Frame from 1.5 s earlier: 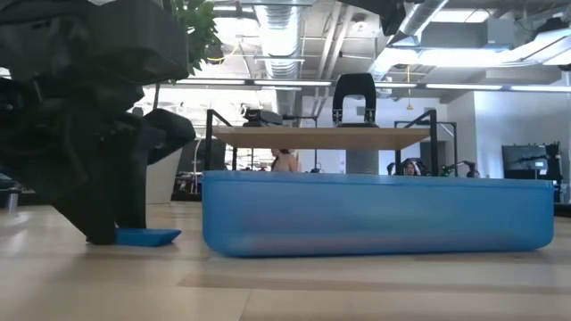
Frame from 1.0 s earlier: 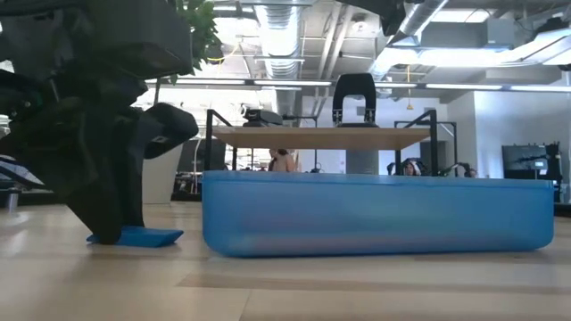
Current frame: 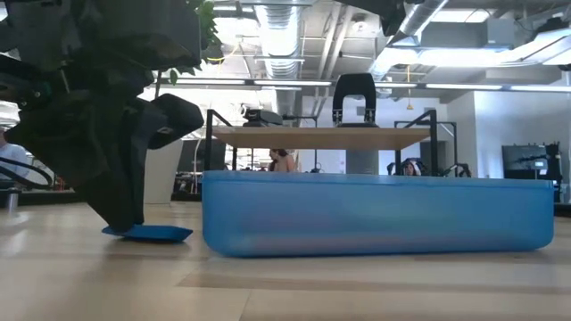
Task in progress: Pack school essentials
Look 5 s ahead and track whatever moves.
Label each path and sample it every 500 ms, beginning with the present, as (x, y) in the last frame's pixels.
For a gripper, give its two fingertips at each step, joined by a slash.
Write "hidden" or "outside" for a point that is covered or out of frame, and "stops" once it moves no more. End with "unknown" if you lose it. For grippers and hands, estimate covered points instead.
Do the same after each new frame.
blue eraser: (147, 233) (145, 234) (143, 235) (143, 235) (143, 235) (143, 235) (143, 235) (142, 235) (130, 235) (136, 148) (184, 31)
robot's left gripper: (138, 227)/(137, 227) (149, 175)/(149, 175) (148, 174)/(137, 175) (148, 187)/(115, 192) (155, 149)/(117, 142) (170, 195)/(128, 201) (181, 241)/(140, 258) (164, 274)/(151, 280) (158, 257)/(152, 258) (153, 183)/(148, 181) (217, 21)/(214, 15)

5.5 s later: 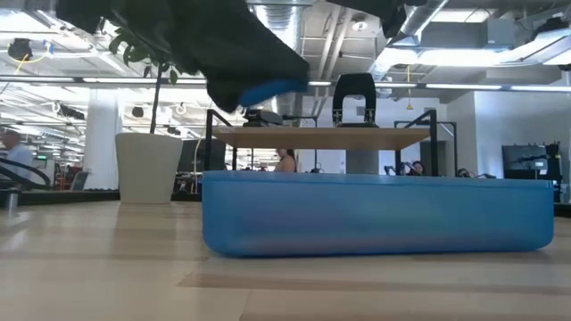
blue eraser: (272, 92) (298, 218) hidden hidden hidden hidden hidden hidden hidden hidden hidden
green and yellow crayon box: hidden hidden hidden hidden hidden hidden (23, 213) (31, 216) (34, 218) stops
robot's left gripper: (305, 80)/(304, 75) (318, 108)/(317, 86) (67, 83)/(44, 59) outside outside outside outside outside outside outside outside
robot's right gripper: outside outside outside outside outside (219, 2)/(222, 23) (136, 74)/(147, 88) (68, 147)/(79, 151) (89, 177)/(90, 177) stops

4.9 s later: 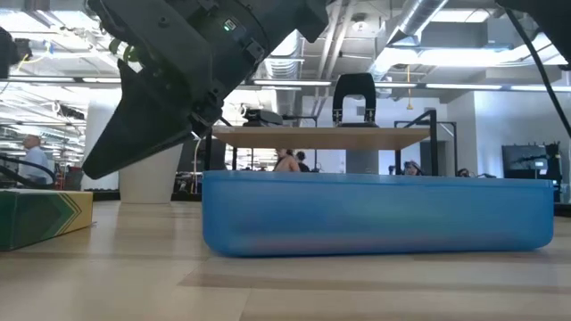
green and yellow crayon box: (35, 218) (38, 217) (41, 217) (47, 207) (79, 162) (145, 123) (234, 96) (274, 152) (284, 182) stops
robot's left gripper: outside outside outside outside (30, 149)/(13, 145) (97, 110)/(85, 103) (186, 72)/(179, 62) (212, 158)/(206, 153) (174, 33)/(164, 23) outside outside
robot's right gripper: (88, 172)/(89, 173) (99, 220)/(101, 220) (97, 218)/(99, 218) (94, 205)/(96, 205) (130, 177)/(131, 178) (169, 147)/(170, 148) (251, 118)/(251, 118) (335, 144)/(334, 144) (338, 92)/(337, 93) (322, 91)/(320, 98) (290, 76)/(290, 85)

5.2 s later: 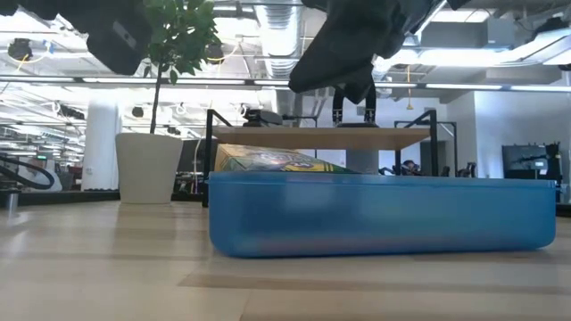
robot's left gripper: outside (173, 23)/outside (182, 31)/(172, 8) (178, 27)/(166, 2) (179, 26)/(167, 1) (176, 91)/(165, 66) (195, 62)/(175, 30) (190, 43)/(165, 8) (196, 80)/(177, 58) (220, 119)/(199, 111) (225, 154)/(207, 158)
robot's right gripper: (290, 79)/(290, 89) (289, 81)/(289, 90) (289, 81)/(289, 90) (287, 81)/(287, 90) (287, 81)/(287, 89) (292, 81)/(290, 90) (290, 80)/(289, 89) (289, 70)/(288, 86) (284, 44)/(284, 93) (322, 113)/(322, 141) (328, 116)/(327, 143)

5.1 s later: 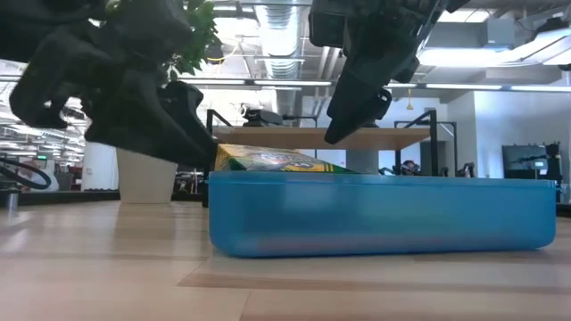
green and yellow crayon box: (284, 182) (284, 182) (289, 182) (294, 182) (301, 180) (308, 178) (326, 176) (343, 179) stops
translucent blue pencil case: (380, 214) (381, 214) (388, 214) (393, 215) stops
robot's left gripper: (223, 158)/(205, 164) (226, 157)/(207, 177) (243, 181)/(230, 204) (237, 173)/(227, 191) (234, 174)/(230, 181) (236, 169)/(236, 169) (259, 144)/(259, 144) (272, 148)/(272, 148) (229, 94)/(229, 94) (188, 107)/(188, 107) (186, 158)/(185, 157)
robot's right gripper: (328, 116)/(327, 143) (326, 117)/(326, 143) (328, 118)/(328, 144) (331, 120)/(330, 146) (330, 120)/(330, 146) (330, 120)/(330, 146) (330, 121)/(330, 146) (331, 122)/(331, 147) (333, 121)/(330, 145) (355, 121)/(356, 139) (406, 176)/(406, 178)

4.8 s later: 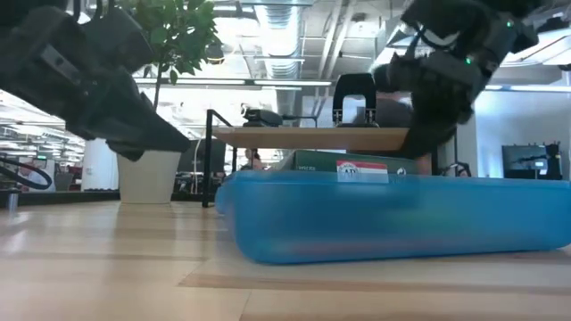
green and yellow crayon box: (343, 179) (343, 179) (343, 179) (343, 179) (343, 179) (341, 179) (286, 180) (243, 181) (232, 182) (227, 181) (214, 183)
translucent blue pencil case: (396, 216) (396, 216) (396, 216) (396, 216) (396, 216) (399, 215) (356, 210) (321, 207) (306, 202) (300, 193) (285, 177)
robot's left gripper: (188, 144)/(188, 144) (184, 165)/(182, 163) (185, 179)/(184, 177) (190, 183)/(188, 181) (193, 219)/(192, 218) (227, 215)/(228, 215) (232, 215)/(233, 215) (236, 215)/(237, 215) (227, 211)/(228, 211) (231, 183)/(231, 182) (228, 164)/(228, 163)
robot's right gripper: (394, 156)/(395, 163) (420, 190)/(420, 191) (429, 197)/(429, 197) (430, 198)/(430, 198) (445, 231)/(445, 231) (424, 217)/(424, 217) (407, 200)/(407, 201) (400, 195)/(400, 196) (393, 191)/(393, 192) (389, 187)/(389, 188) (380, 167)/(380, 167)

